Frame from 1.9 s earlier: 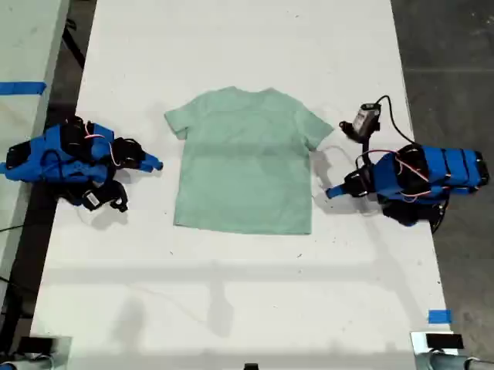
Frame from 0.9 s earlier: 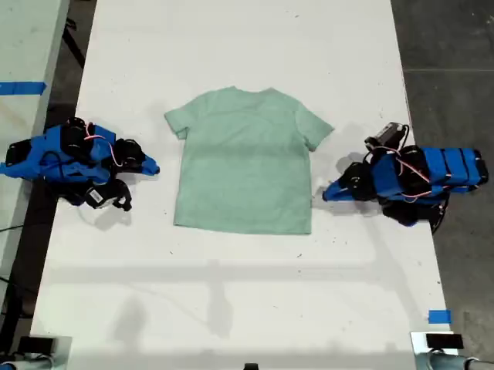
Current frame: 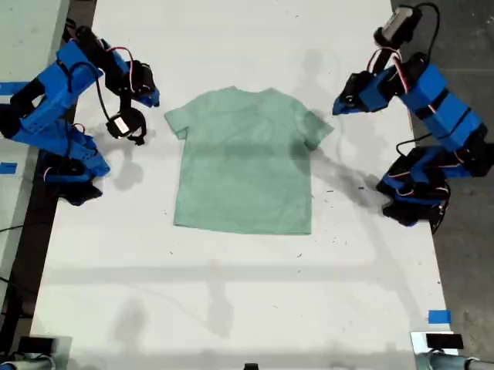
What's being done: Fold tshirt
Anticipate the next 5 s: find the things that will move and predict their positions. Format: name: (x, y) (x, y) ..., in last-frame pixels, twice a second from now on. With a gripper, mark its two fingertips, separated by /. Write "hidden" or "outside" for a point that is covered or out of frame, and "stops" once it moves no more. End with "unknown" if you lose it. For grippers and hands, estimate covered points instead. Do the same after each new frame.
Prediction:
mint green t-shirt: (246, 158) (246, 158) (246, 158) (255, 159) (248, 161) (245, 162) (245, 163) (244, 162) (244, 161) (236, 156) (239, 159)
left gripper: (157, 104)/(151, 106) (167, 103)/(153, 104) (170, 103)/(156, 104) (171, 105)/(157, 106) (173, 109)/(160, 109) (175, 111)/(161, 111) (181, 112)/(162, 113) (202, 107)/(172, 108) (200, 111)/(187, 112) (197, 113)/(191, 114) (229, 125)/(214, 123)
right gripper: (333, 112)/(337, 113) (315, 102)/(345, 113) (309, 122)/(337, 129) (328, 130)/(334, 130) (293, 112)/(296, 112) (252, 110)/(276, 119) (261, 121)/(295, 130) (279, 136)/(313, 144) (287, 144)/(319, 152) (296, 149)/(326, 159) (296, 152)/(325, 161)

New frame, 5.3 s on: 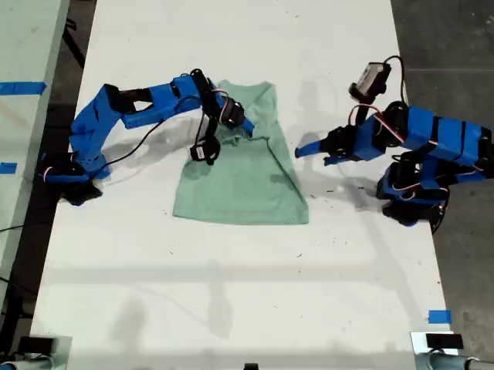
mint green t-shirt: (242, 160) (242, 160) (242, 160) (244, 160) (253, 164) (255, 165) (251, 164) (247, 164) (245, 163) stops
left gripper: (252, 134)/(231, 129) (200, 153)/(190, 151) (182, 170)/(170, 166) (178, 177)/(164, 173) (177, 179)/(165, 175) (180, 181)/(167, 177) (186, 183)/(170, 179) (193, 184)/(174, 180) (202, 183)/(186, 180) (212, 181)/(201, 179) (222, 179)/(216, 178)
right gripper: (296, 153)/(325, 163) (321, 169)/(331, 171) (303, 185)/(325, 185) (296, 197)/(313, 195) (307, 196)/(313, 195) (303, 194)/(314, 194) (288, 195)/(310, 194) (272, 196)/(306, 195) (272, 196)/(308, 195) (275, 196)/(310, 196) (278, 196)/(312, 196)

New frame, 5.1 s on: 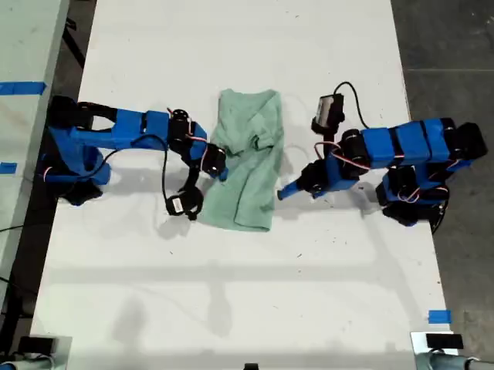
mint green t-shirt: (242, 161) (243, 160) (244, 159) (245, 159) (245, 159) (245, 159) (245, 159) (246, 168) (249, 189) (251, 184) (252, 159)
left gripper: (224, 179)/(219, 178) (225, 177)/(207, 174) (225, 175)/(195, 169) (219, 184)/(188, 179) (210, 197)/(182, 192) (214, 202)/(194, 198) (221, 204)/(211, 203) (224, 217)/(220, 217) (223, 236)/(219, 236) (227, 202)/(223, 203) (231, 139)/(221, 139)
right gripper: (279, 196)/(313, 197) (288, 194)/(322, 196) (298, 192)/(331, 196) (291, 198)/(324, 200) (279, 206)/(313, 205) (269, 211)/(293, 210) (259, 215)/(271, 215) (261, 226)/(265, 226) (273, 241)/(277, 241) (278, 210)/(282, 210) (283, 155)/(293, 154)

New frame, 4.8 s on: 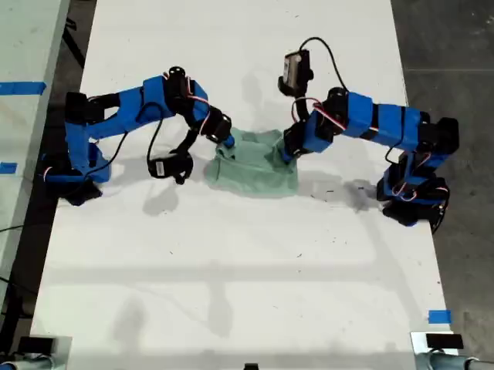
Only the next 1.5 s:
mint green t-shirt: (252, 163) (250, 153) (249, 149) (249, 149)
left gripper: (232, 145)/(228, 146) (230, 131)/(210, 127) (210, 117)/(187, 113) (175, 146)/(164, 147)
right gripper: (284, 159)/(288, 160) (280, 149)/(301, 146) (294, 140)/(321, 140) (317, 170)/(332, 173)

